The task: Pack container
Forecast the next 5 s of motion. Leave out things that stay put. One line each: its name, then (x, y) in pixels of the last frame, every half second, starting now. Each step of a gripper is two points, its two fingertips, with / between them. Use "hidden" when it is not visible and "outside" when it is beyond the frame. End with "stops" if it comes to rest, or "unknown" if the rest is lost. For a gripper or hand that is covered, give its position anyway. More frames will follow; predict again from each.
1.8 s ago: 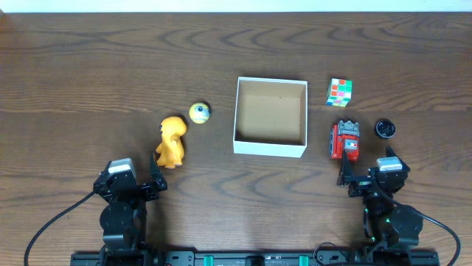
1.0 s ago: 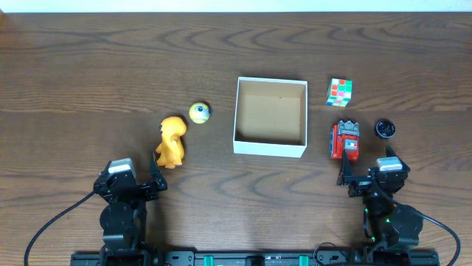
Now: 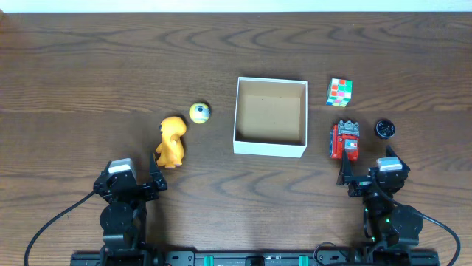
robot's right gripper: (344, 151)/(385, 147) (344, 151)/(385, 147) (345, 151)/(385, 147) (344, 151)/(385, 147) (344, 151)/(385, 147) (345, 149)/(386, 146) (367, 128)/(415, 126) (359, 98)/(401, 99) (344, 111)/(380, 113) (335, 130)/(367, 127) (336, 136)/(362, 135)

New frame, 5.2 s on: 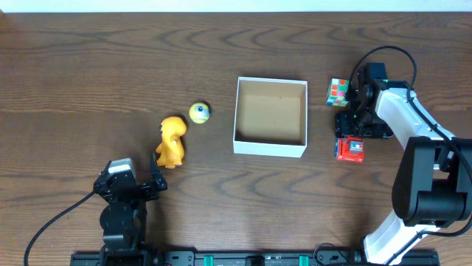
red toy fire truck: (350, 143) (352, 139) (325, 125) (301, 114) (292, 117) (286, 121) (287, 123) (287, 126) stops
robot's right gripper: (338, 135)/(361, 135) (341, 129)/(364, 130) (317, 112)/(343, 109) (282, 101)/(308, 98) (274, 105)/(299, 104) (274, 110)/(299, 109) (275, 112)/(299, 111) (275, 118)/(298, 116) (274, 118)/(298, 117) (271, 119)/(299, 117) (274, 113)/(297, 111)

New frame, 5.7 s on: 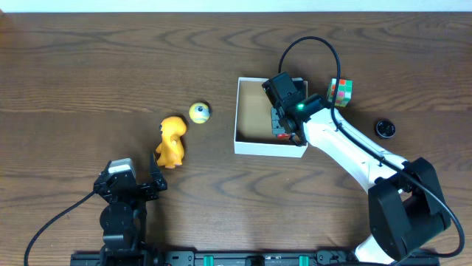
robot's right gripper: (284, 120)/(297, 119) (283, 114)/(296, 113) (278, 113)/(299, 112) (281, 118)/(299, 116) (281, 121)/(299, 119) (283, 126)/(294, 124) (285, 129)/(295, 128) (286, 127)/(296, 127) (287, 129)/(297, 129) (288, 131)/(298, 132) (290, 134)/(301, 135)

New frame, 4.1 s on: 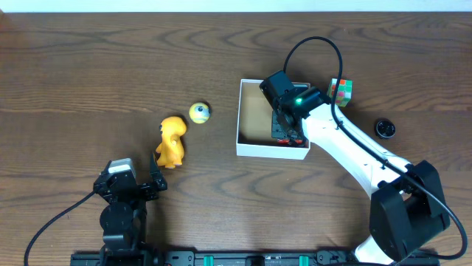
multicolored puzzle cube: (339, 92) (339, 92) (339, 92) (339, 92) (339, 92) (339, 92) (339, 92) (339, 92) (339, 92) hidden (353, 69)
robot's right gripper: (287, 129)/(297, 130) (289, 132)/(299, 133) (286, 134)/(305, 135) (279, 120)/(301, 120) (309, 75)/(336, 76) (338, 70)/(371, 74) (329, 80)/(364, 83) (336, 79)/(368, 81) (328, 94)/(356, 94) (333, 94)/(351, 93) (343, 72)/(363, 72)

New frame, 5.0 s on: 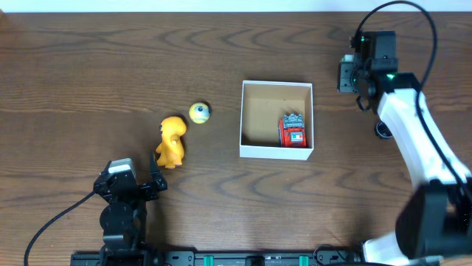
multicolored puzzle cube: (353, 69) (325, 78) (297, 93) hidden hidden hidden hidden hidden hidden (301, 106) (301, 106)
robot's right gripper: (343, 72)/(363, 72) (313, 86)/(335, 86) (286, 98)/(306, 99) (288, 97)/(308, 98) (290, 99)/(310, 100) (289, 104)/(308, 105) (290, 105)/(310, 105) (287, 104)/(314, 105) (293, 97)/(321, 98) (386, 100)/(429, 116) (382, 111)/(422, 124)

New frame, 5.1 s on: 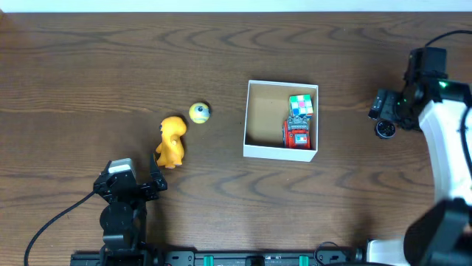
small black round cap: (384, 129) (384, 129) (384, 129) (383, 129) (380, 128) (375, 126) stops
robot's right gripper: (378, 111)/(417, 123) (372, 118)/(408, 127) (371, 121)/(406, 129) (370, 128)/(398, 134) (371, 129)/(391, 134) (362, 104)/(383, 106) (365, 96)/(402, 99) (359, 116)/(394, 120) (355, 124)/(385, 126) (362, 125)/(381, 126) (363, 125)/(380, 127)

